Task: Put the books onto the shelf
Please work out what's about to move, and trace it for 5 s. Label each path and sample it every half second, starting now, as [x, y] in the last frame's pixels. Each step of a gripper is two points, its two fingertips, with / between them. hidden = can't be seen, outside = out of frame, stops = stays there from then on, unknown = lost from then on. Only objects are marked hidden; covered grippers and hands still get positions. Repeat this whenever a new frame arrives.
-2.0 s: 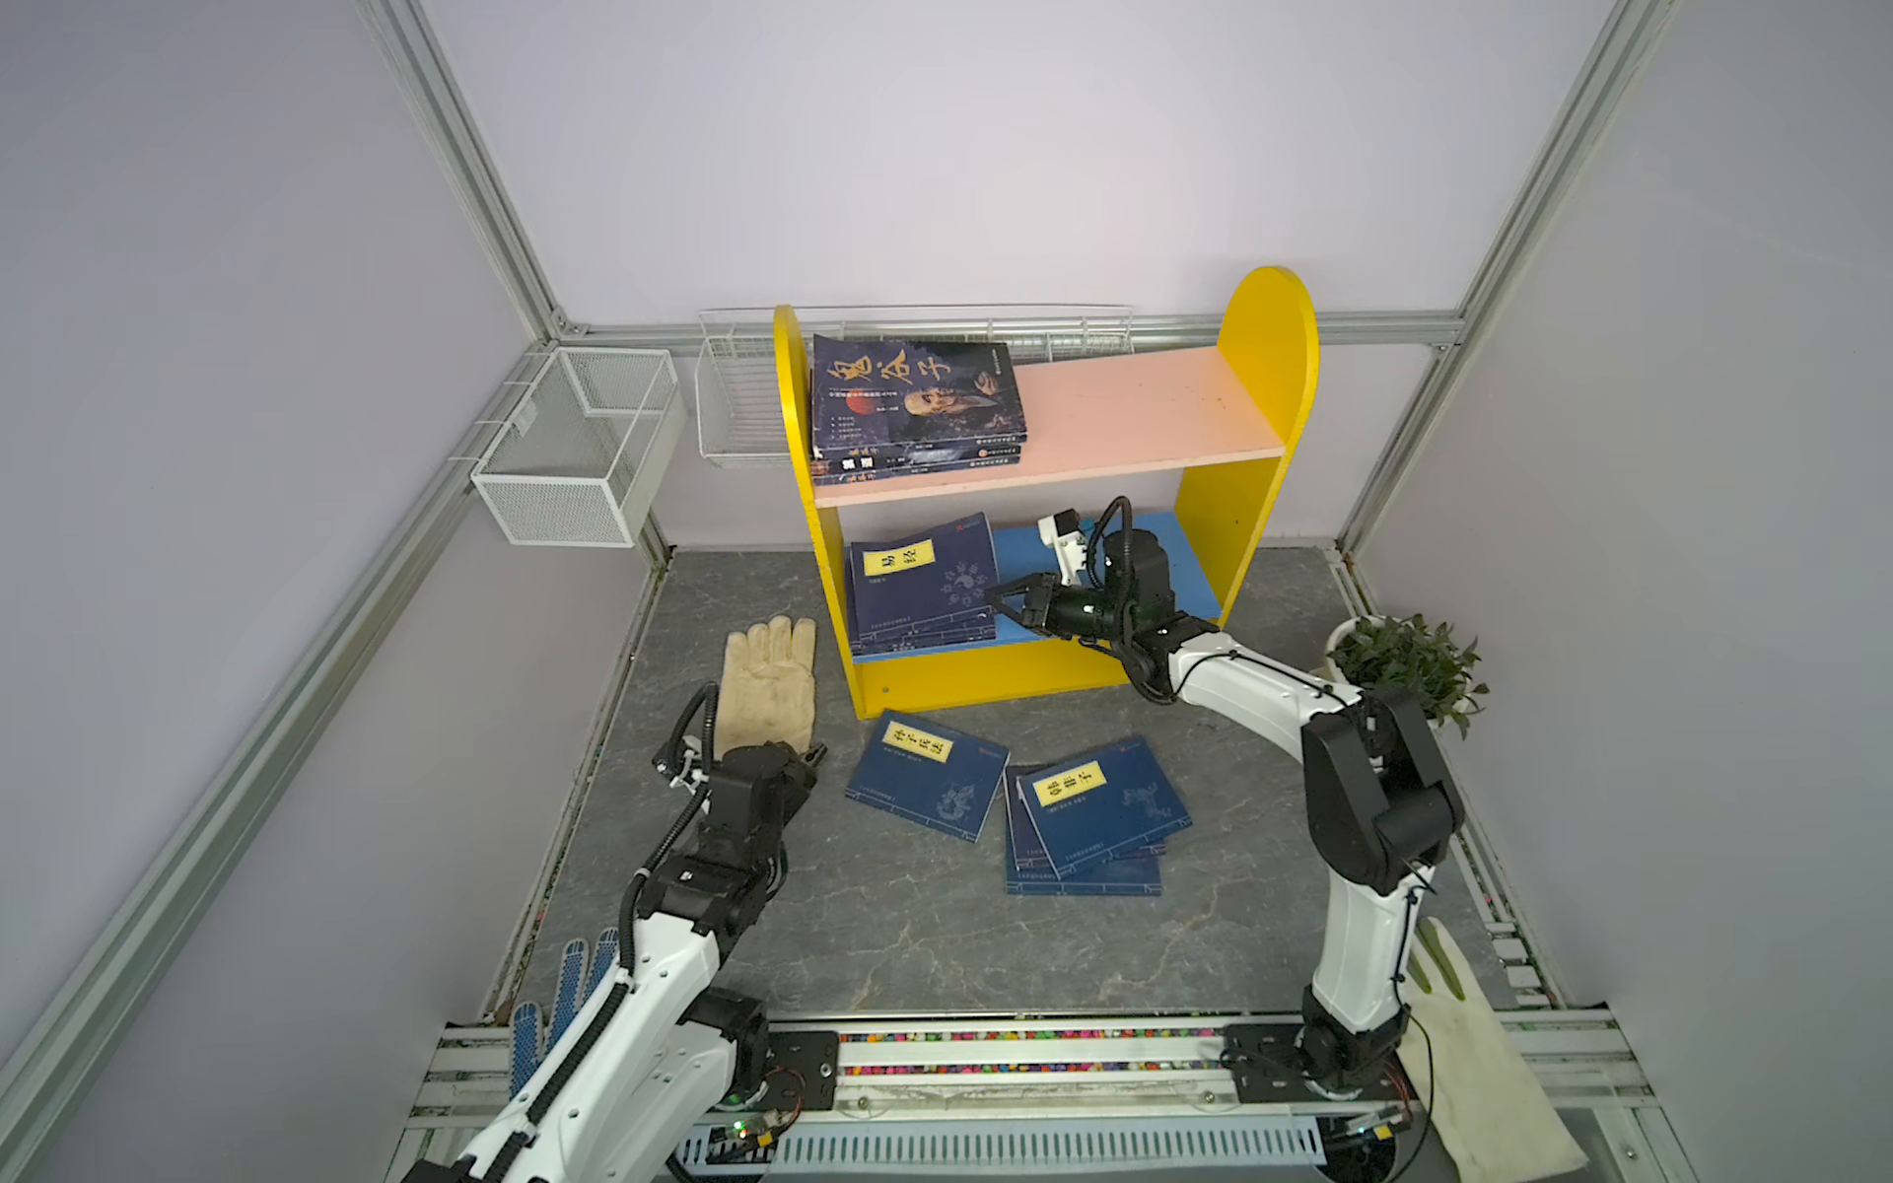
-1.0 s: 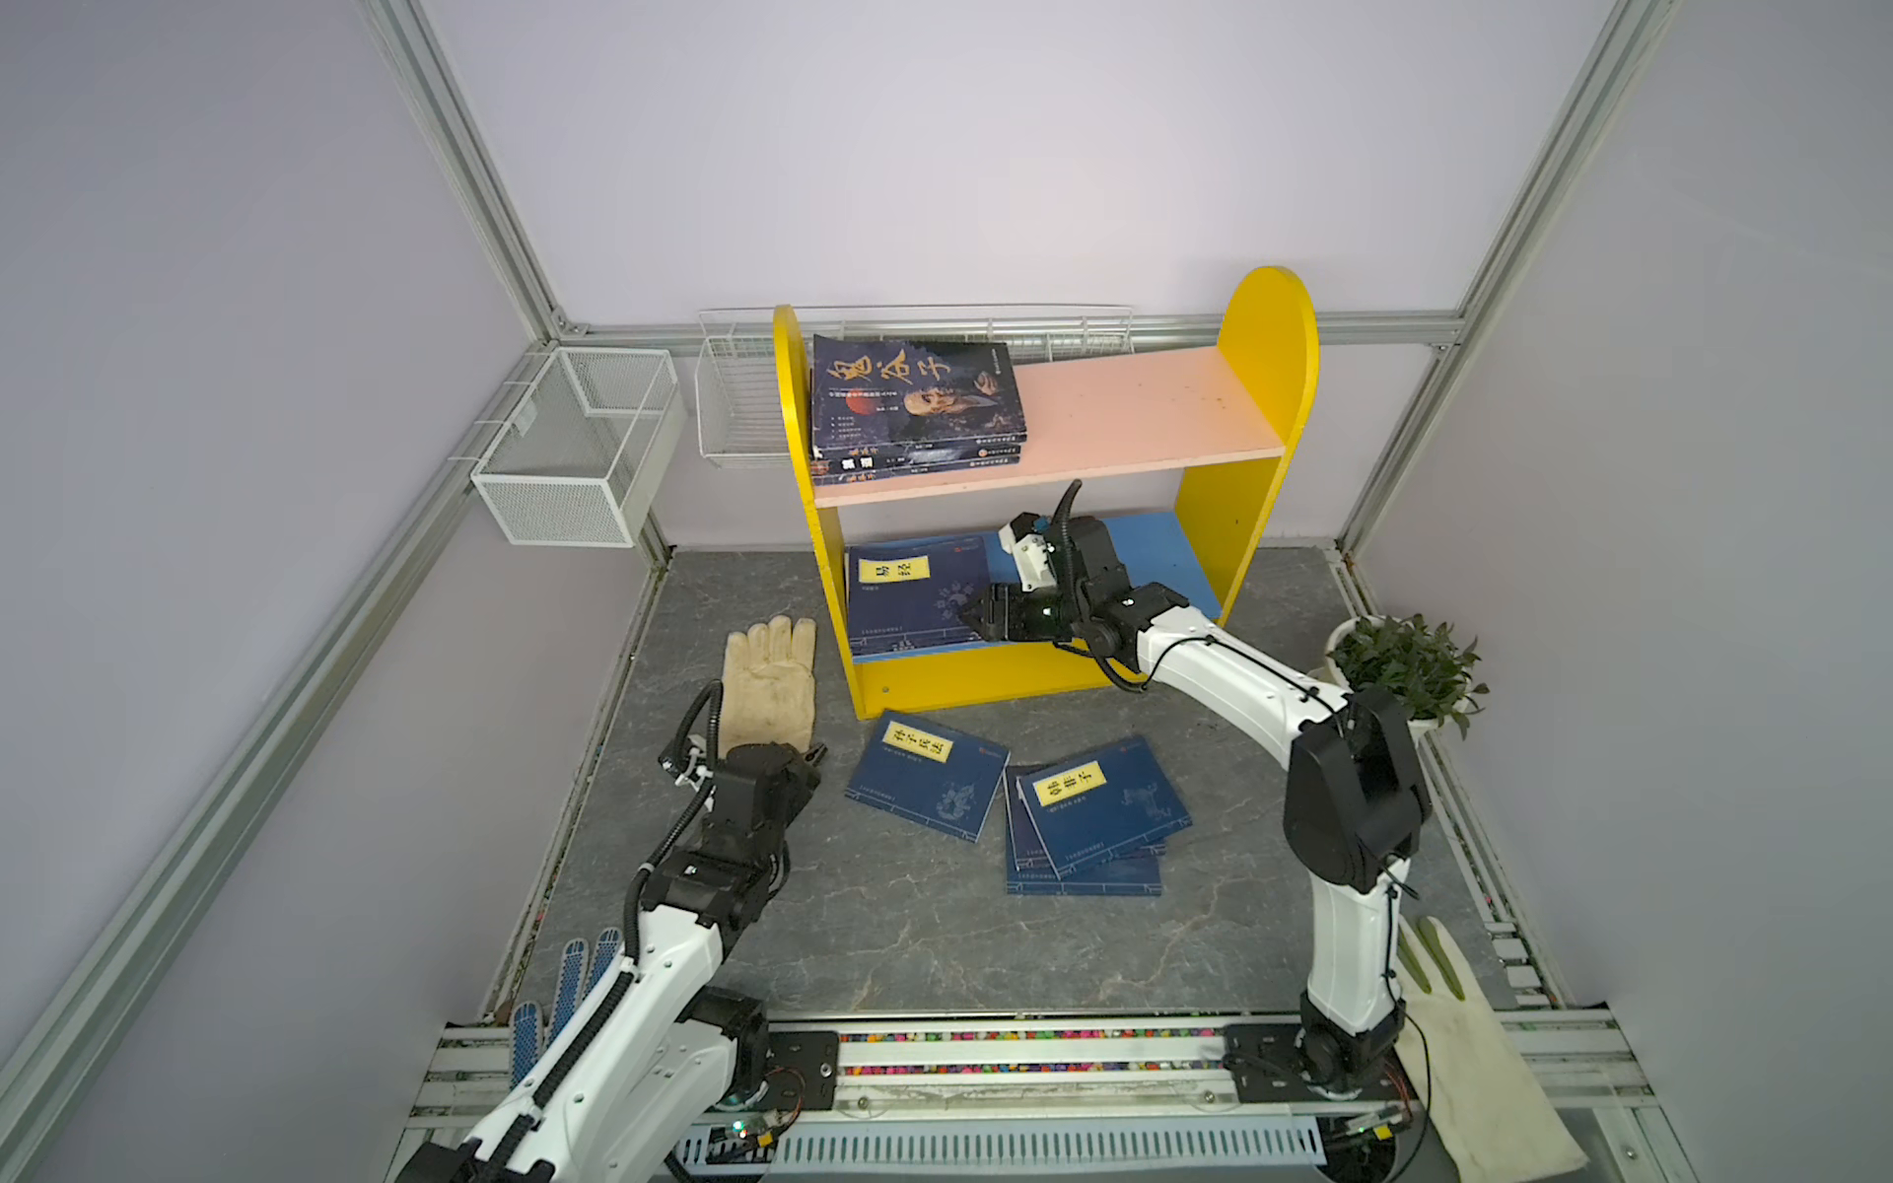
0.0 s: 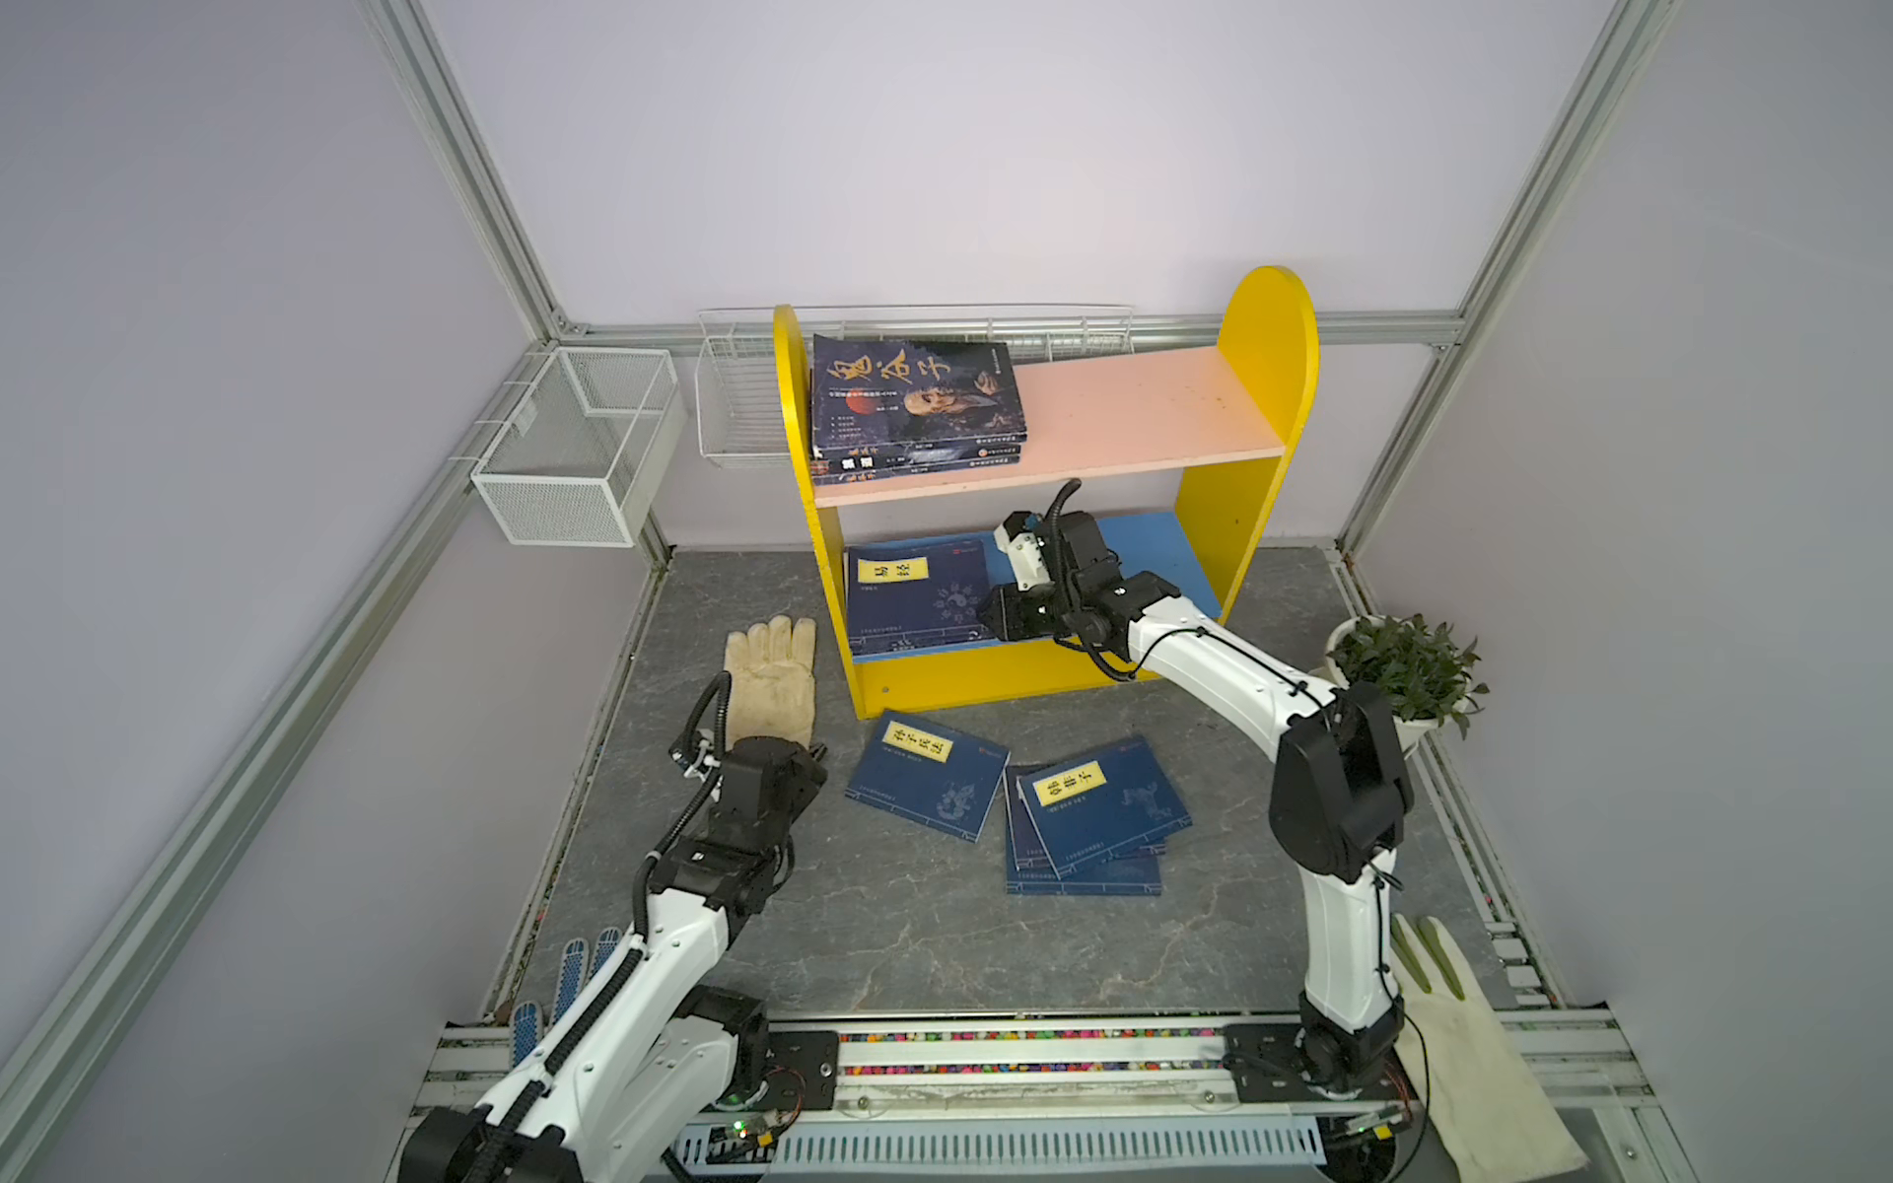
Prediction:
blue book with yellow label: [1103, 801] [1103, 801] [1103, 801] [1102, 801] [1095, 800] [1083, 793] [1070, 754] [1039, 620] [962, 568] [916, 569] [914, 574]
robot's left gripper: [758, 796]/[798, 749] [771, 783]/[815, 742] [900, 728]/[954, 723] [1003, 762]/[1043, 780] [1008, 776]/[1038, 792] [1011, 775]/[1040, 790] [930, 718]/[967, 718] [786, 765]/[819, 735] [780, 781]/[813, 748] stops
robot's right gripper: [978, 613]/[993, 611] [975, 613]/[1012, 607] [1113, 695]/[1159, 701] [1166, 812]/[1202, 831] [1156, 799]/[1170, 808] [1144, 784]/[1148, 787] [1141, 747]/[1144, 749] [1116, 604]/[1118, 605] [1029, 569]/[1032, 571] [977, 578]/[979, 580] [953, 582]/[965, 588]

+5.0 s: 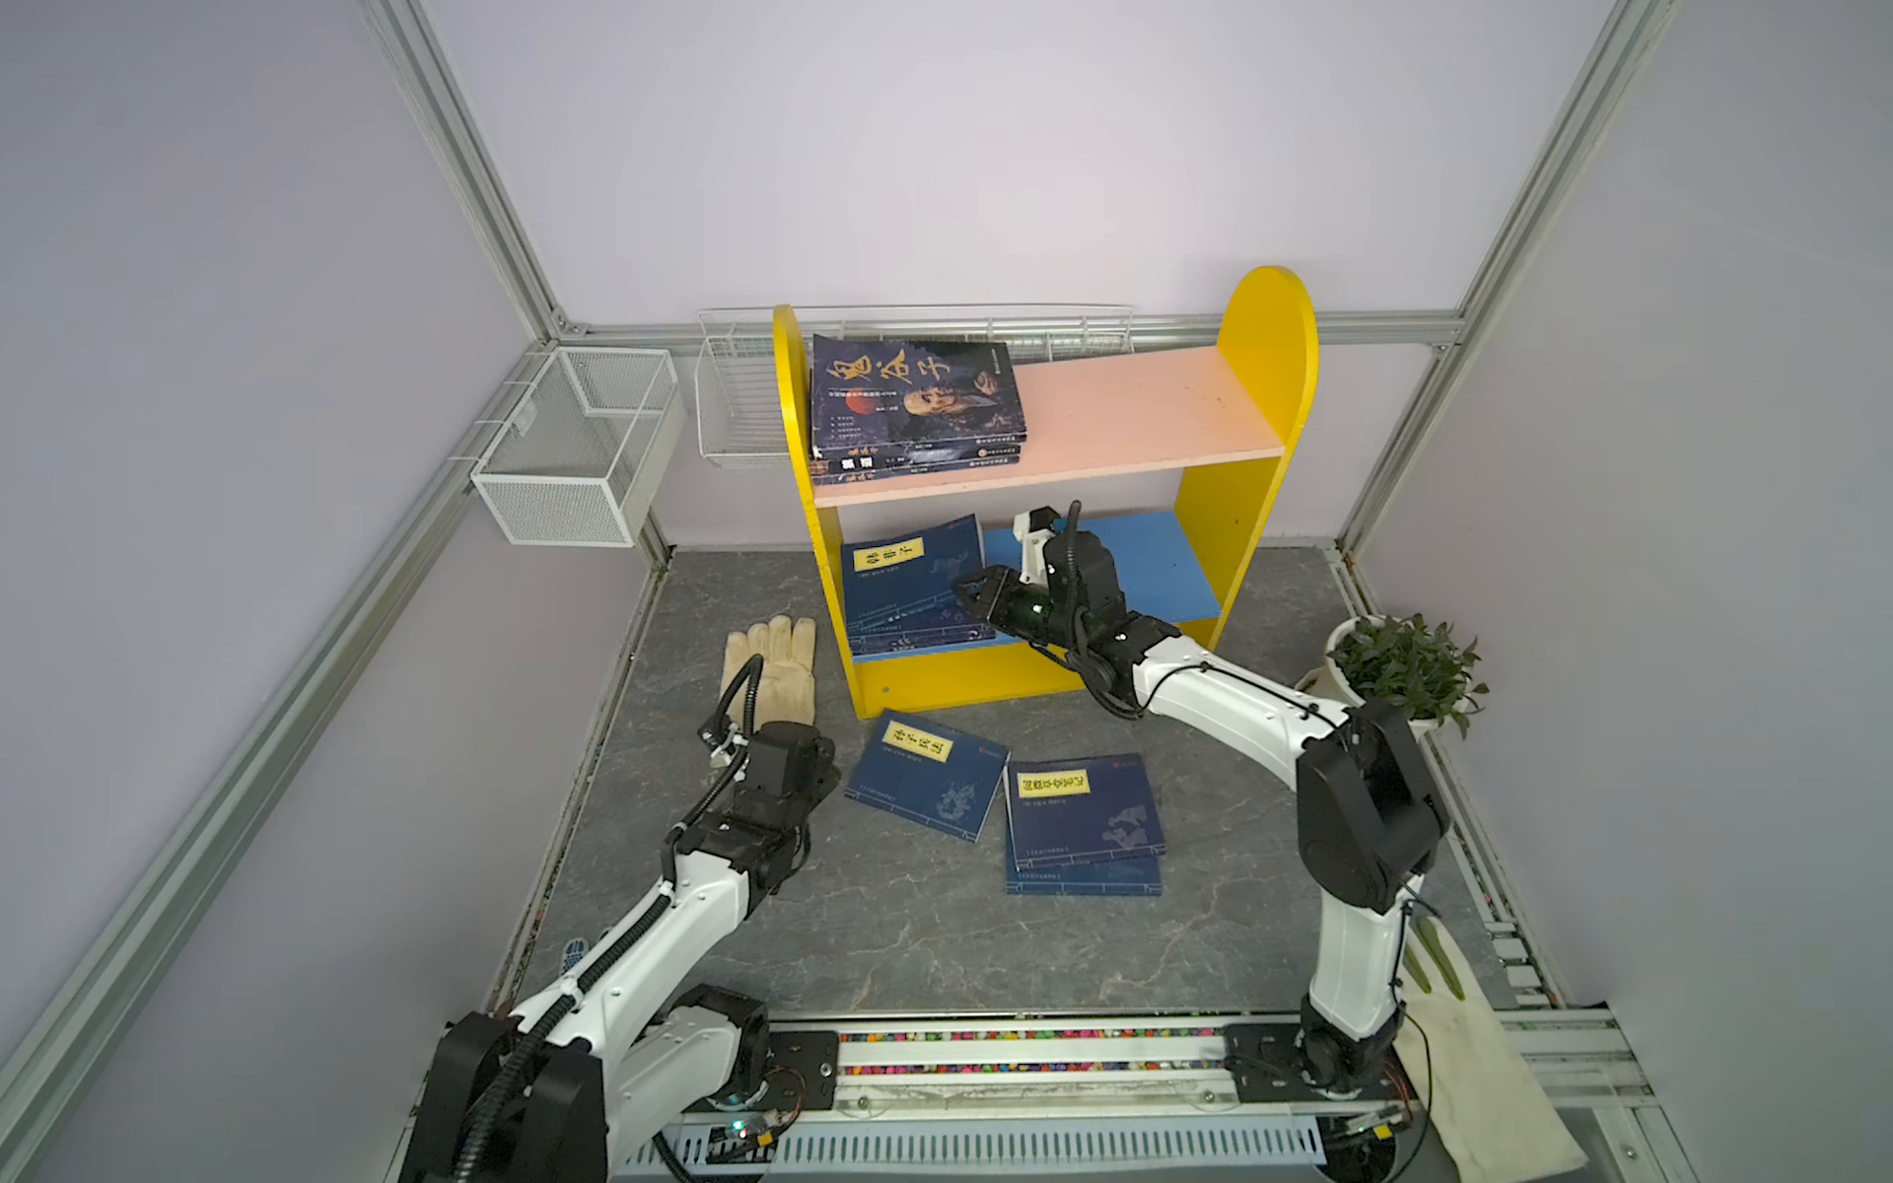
navy book with long yellow label: [1085, 810] [1085, 810] [1085, 810] [1085, 810] [1084, 810] [1083, 810] [1080, 784] [1075, 739] [1071, 695] [979, 584] [928, 555]
robot's left gripper: [779, 783]/[812, 749] [780, 783]/[813, 750] [780, 782]/[813, 749] [849, 751]/[894, 734] [988, 776]/[1027, 791] [1005, 783]/[1020, 790] [1011, 783]/[1015, 784] [1002, 777]/[1018, 783] [850, 712]/[895, 698] [765, 795]/[800, 754] [764, 797]/[799, 756]
robot's right gripper: [953, 582]/[965, 588] [959, 596]/[1001, 601] [961, 611]/[1003, 608] [1071, 700]/[1116, 697] [1136, 847]/[1179, 855] [1136, 837]/[1162, 846] [1133, 793]/[1152, 798] [1136, 787]/[1141, 788] [1136, 708]/[1139, 709] [1049, 584]/[1051, 585] [989, 564]/[992, 565]

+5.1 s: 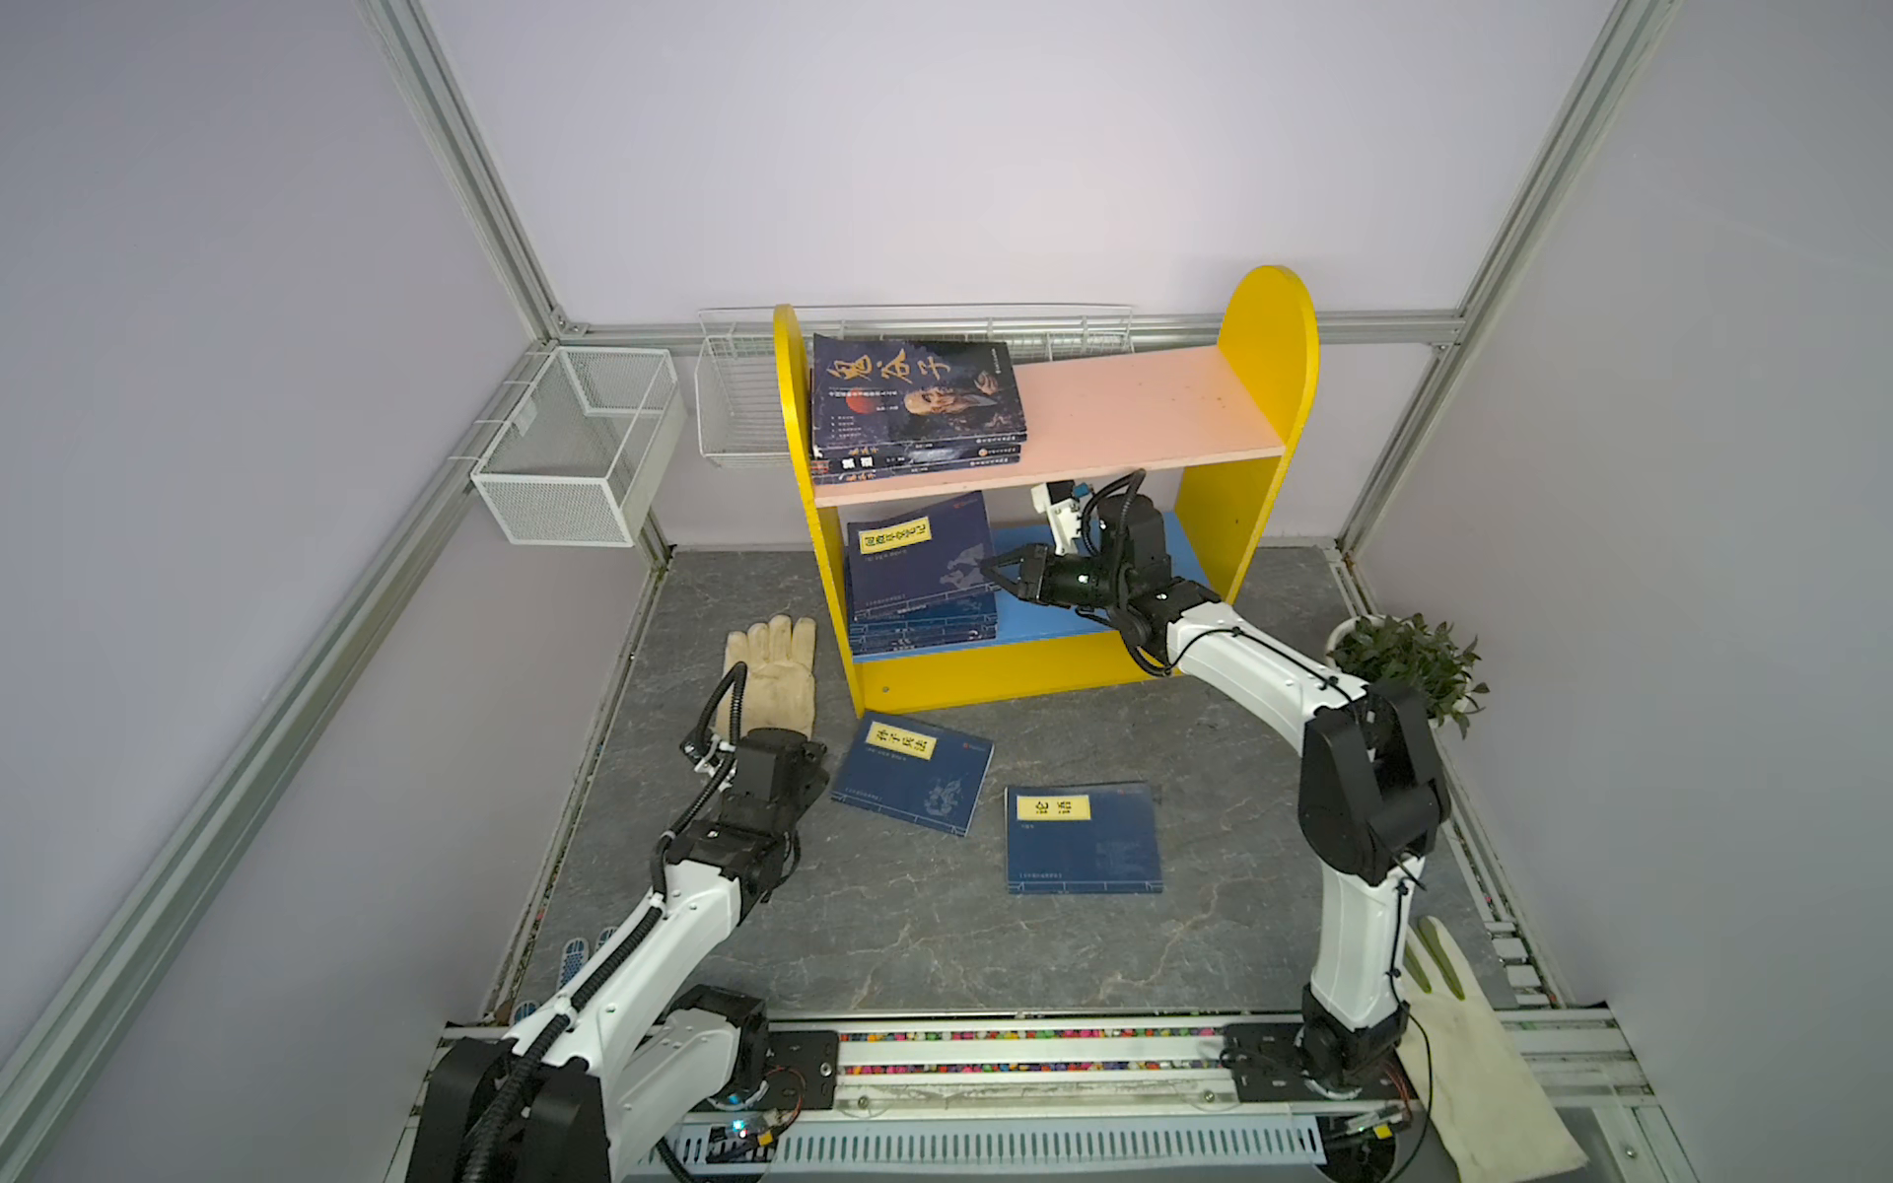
blue book with yellow label: [1083, 837] [1083, 837] [1083, 837] [1083, 837] [1079, 833] [1069, 822] [1065, 799] [1083, 729] [1100, 659] [1075, 652] [1044, 658]
robot's left gripper: [764, 798]/[799, 757] [764, 799]/[799, 757] [764, 800]/[800, 759] [845, 752]/[892, 733] [982, 780]/[1024, 801] [1004, 786]/[1024, 797] [1001, 778]/[1012, 784] [995, 772]/[1013, 780] [959, 701]/[1001, 697] [992, 697]/[1012, 688] [999, 689]/[1001, 687]
robot's right gripper: [982, 566]/[985, 567] [971, 582]/[981, 585] [975, 593]/[1008, 597] [1062, 666]/[1105, 662] [1131, 879]/[1177, 887] [1118, 872]/[1151, 887] [1104, 811]/[1126, 821] [1116, 789]/[1120, 790] [1161, 672]/[1163, 674] [1111, 669]/[1112, 670] [1113, 670]/[1136, 684]

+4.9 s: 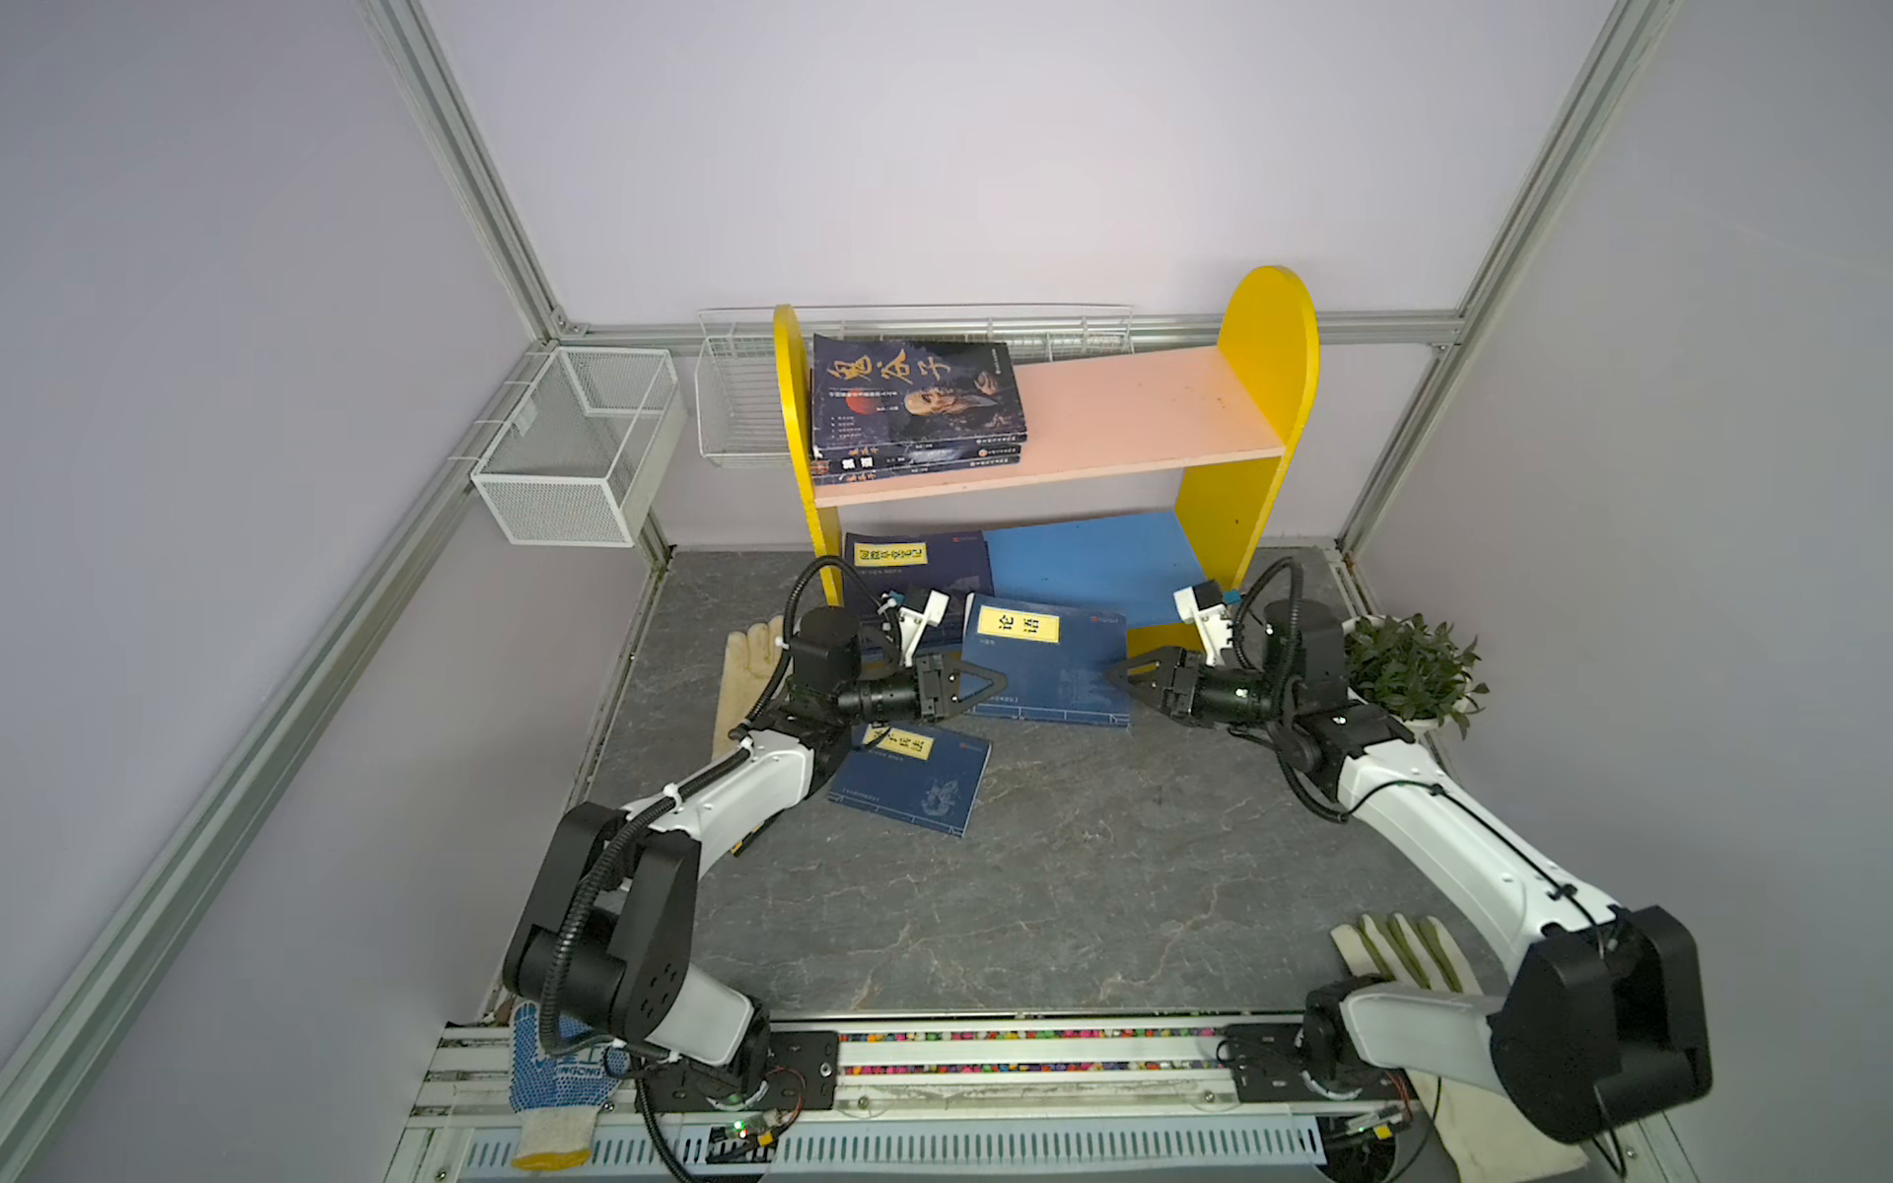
blue book with yellow label: [1047, 660] [1032, 654] [1023, 622] [987, 578] [934, 562] [916, 562] stops
blue book with yellow label: [911, 772] [911, 772] [911, 772] [911, 772] [911, 772] [911, 772] [911, 772] [911, 772] [911, 772] [917, 772] [950, 771]
robot's left gripper: [1002, 685]/[1003, 684] [994, 680]/[996, 679] [962, 671]/[983, 667] [792, 712]/[833, 677] [759, 796]/[793, 749] [760, 795]/[794, 750] [762, 797]/[795, 752] [773, 795]/[809, 753] [801, 789]/[840, 753] [836, 774]/[878, 751] [889, 792]/[932, 784]
robot's right gripper: [1106, 671]/[1124, 682] [1099, 686]/[1107, 693] [1091, 674]/[1092, 676] [1058, 594]/[1059, 596] [992, 590]/[995, 592] [974, 587]/[976, 589] [960, 588]/[984, 595] [995, 604]/[1034, 605] [980, 770]/[1014, 755] [974, 795]/[1006, 787] [1005, 774]/[1040, 777]

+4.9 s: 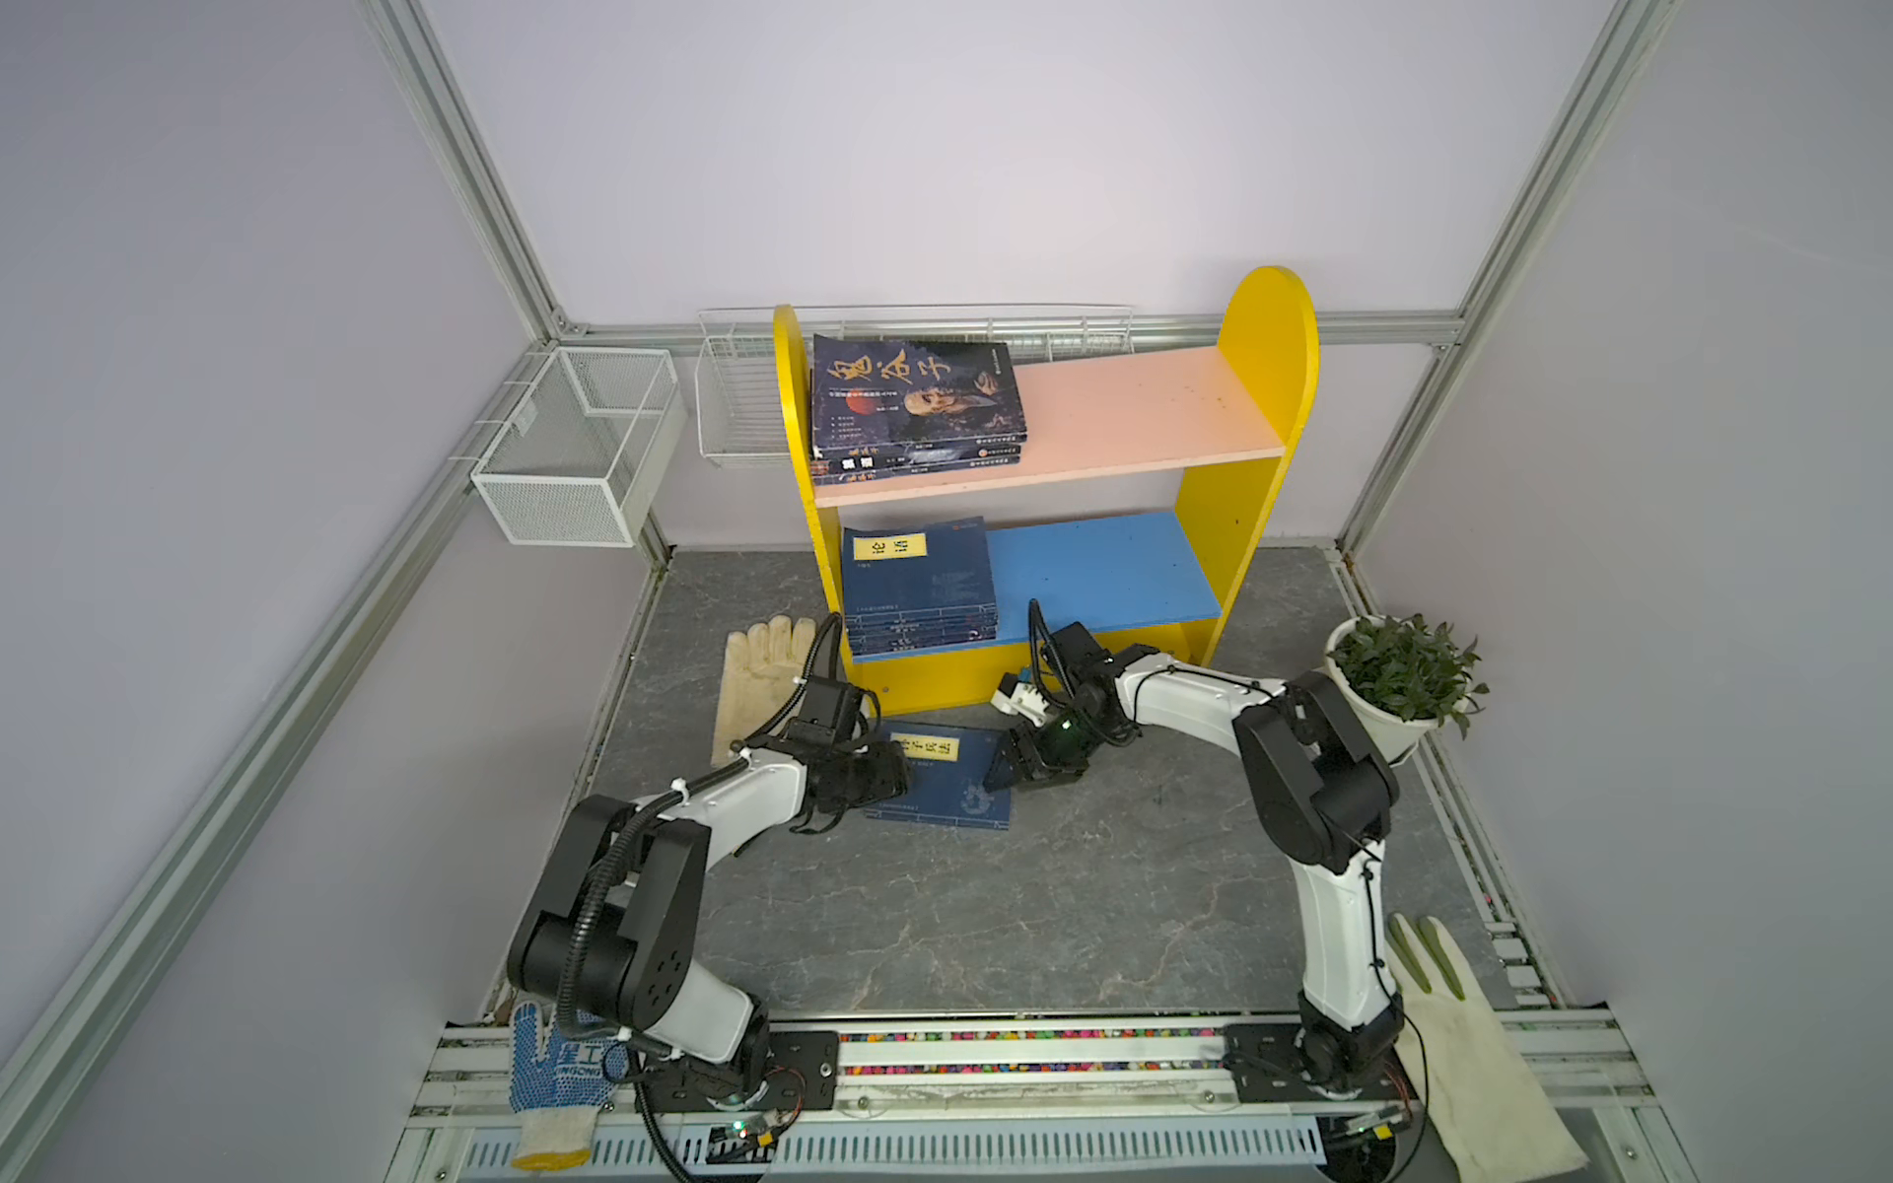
blue book with yellow label: [941, 772] [985, 769] [983, 764] [982, 751] [990, 741] [1009, 682] [1010, 664] [1006, 655] [1001, 628] [978, 566] [933, 556]
robot's left gripper: [871, 789]/[914, 777] [914, 796]/[956, 794] [917, 790]/[958, 789] [926, 794]/[965, 793] [913, 758]/[951, 744] [942, 734]/[960, 718] [962, 705]/[964, 704] [960, 699]/[962, 698] [947, 707]/[962, 699] [836, 731]/[858, 708] [779, 757]/[807, 724]
robot's right gripper: [988, 788]/[1021, 787] [1036, 772]/[1075, 773] [1022, 785]/[1053, 786] [1030, 744]/[1038, 745] [1054, 744]/[1057, 744] [1075, 693]/[1077, 693] [1076, 669]/[1093, 676] [1076, 678]/[1081, 681] [1084, 652]/[1085, 653] [1044, 584]/[1046, 585] [996, 577]/[999, 577]

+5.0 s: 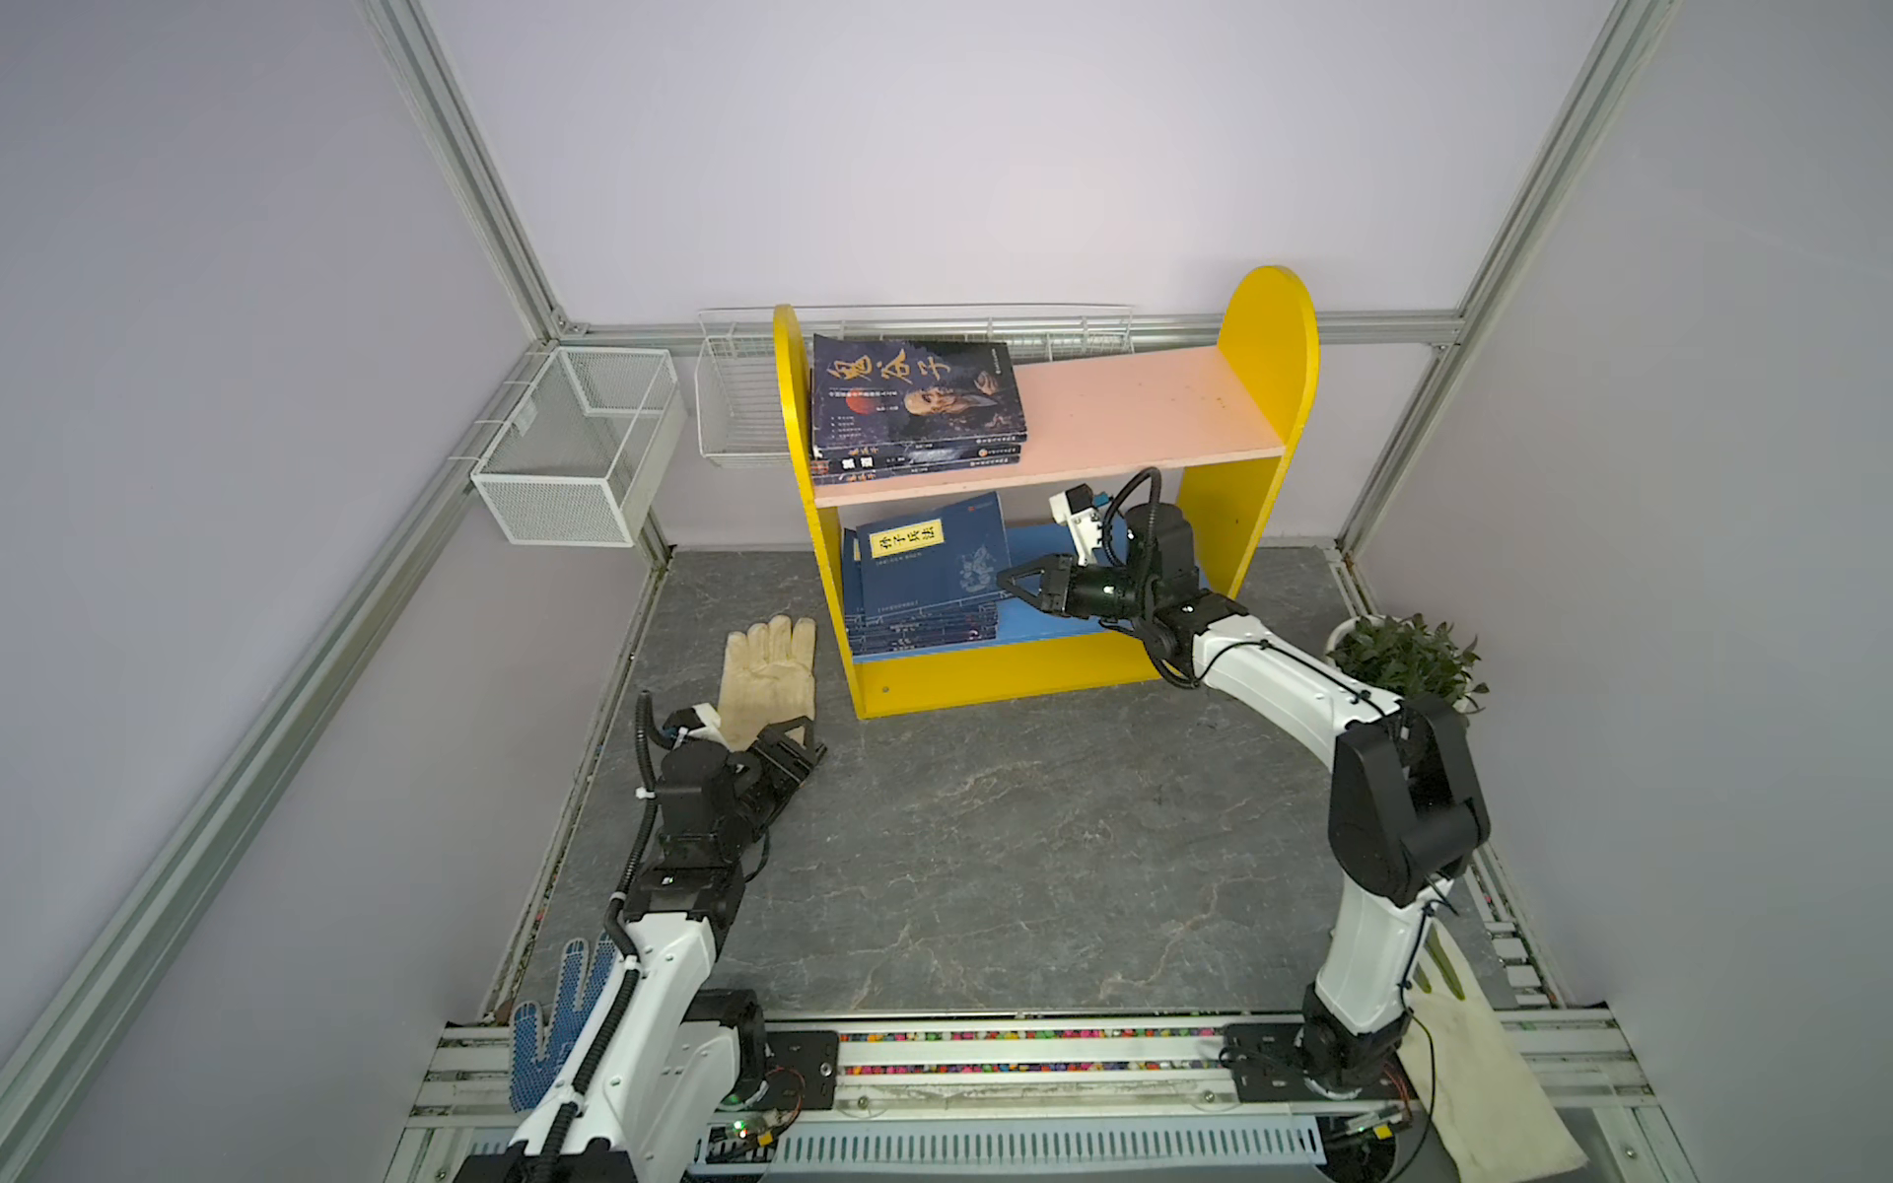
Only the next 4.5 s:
robot's right gripper: [998, 578]/[1001, 579] [977, 576]/[980, 577] [968, 580]/[987, 586] [972, 588]/[1006, 591] [978, 626]/[1005, 614] [932, 664]/[936, 661] [903, 630]/[907, 628] [900, 637]/[905, 635] [885, 626]/[890, 624] [1000, 617]/[1007, 616]

